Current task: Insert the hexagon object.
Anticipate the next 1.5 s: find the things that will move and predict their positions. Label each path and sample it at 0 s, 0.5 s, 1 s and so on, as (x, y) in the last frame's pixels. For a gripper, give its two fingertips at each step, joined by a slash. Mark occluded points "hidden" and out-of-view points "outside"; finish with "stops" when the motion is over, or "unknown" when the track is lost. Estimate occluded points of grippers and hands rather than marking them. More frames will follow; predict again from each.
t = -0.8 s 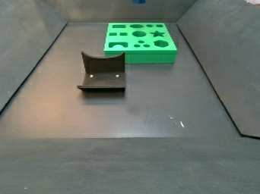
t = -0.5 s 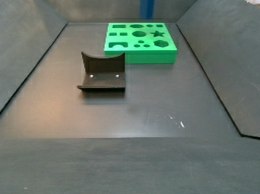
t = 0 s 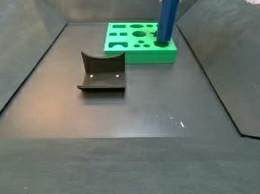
blue hexagonal peg: (167, 17) (165, 20) (167, 22) (168, 26)
robot gripper: (160, 2)/(180, 2) (158, 6)/(178, 6) (159, 9)/(179, 10) (160, 16)/(179, 16)

